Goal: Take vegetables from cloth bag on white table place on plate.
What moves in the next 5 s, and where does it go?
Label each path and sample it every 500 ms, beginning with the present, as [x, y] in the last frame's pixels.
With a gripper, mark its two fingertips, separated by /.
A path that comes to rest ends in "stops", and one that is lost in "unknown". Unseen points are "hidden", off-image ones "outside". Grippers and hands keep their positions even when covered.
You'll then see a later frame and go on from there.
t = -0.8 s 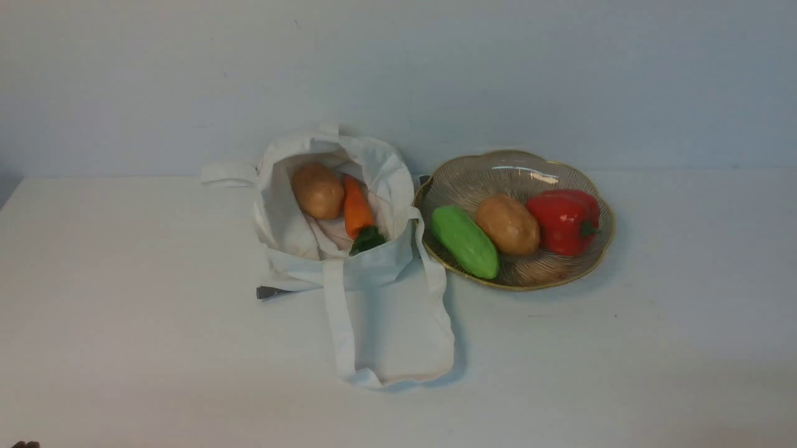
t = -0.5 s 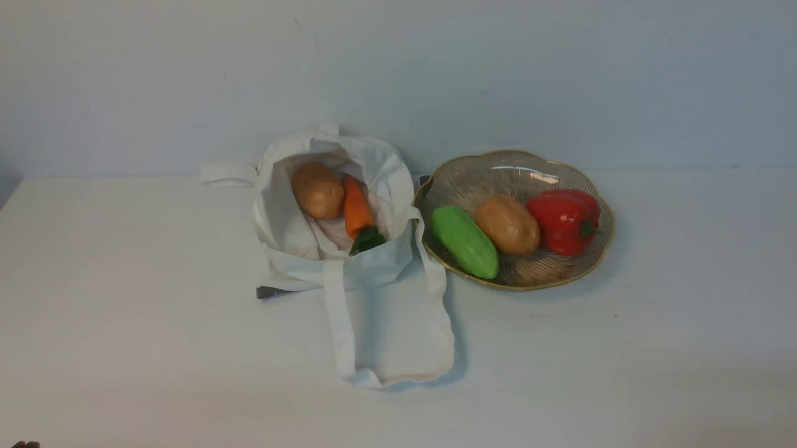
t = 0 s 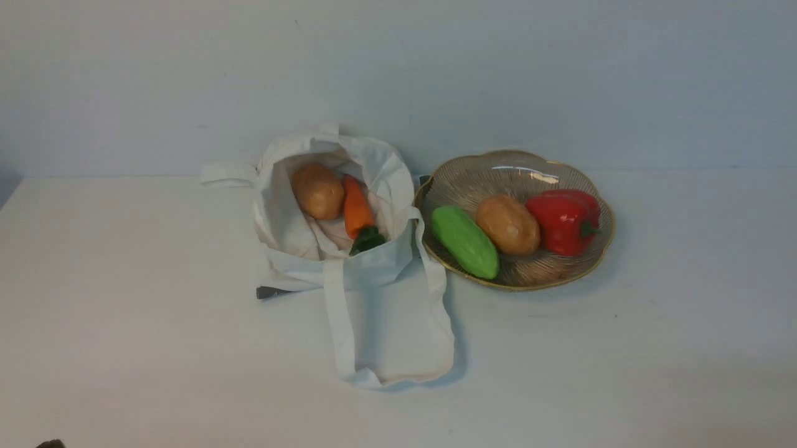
brown potato: [318, 190] [318, 190] [318, 190] [318, 190] [318, 190] [319, 190] [320, 190] [322, 189] [338, 192] [450, 194] [475, 187]
robot's left gripper: outside [80, 415]/[80, 415] [182, 326]/[182, 326] [342, 275]/[342, 275] [333, 206]/[357, 206] [287, 195]/[328, 184] [300, 189]/[339, 175] [303, 192]/[337, 177] [310, 176]/[355, 174] [447, 203]/[493, 199] [464, 166]/[505, 160]

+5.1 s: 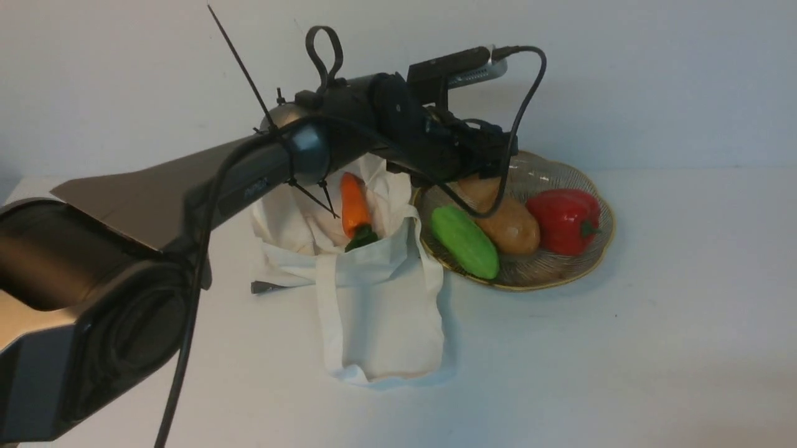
robot's left gripper: [463, 171]/[504, 166] [465, 181]/[512, 176] [444, 94]/[451, 96] [263, 278]/[263, 278] outside [156, 444]/[156, 444] outside stops

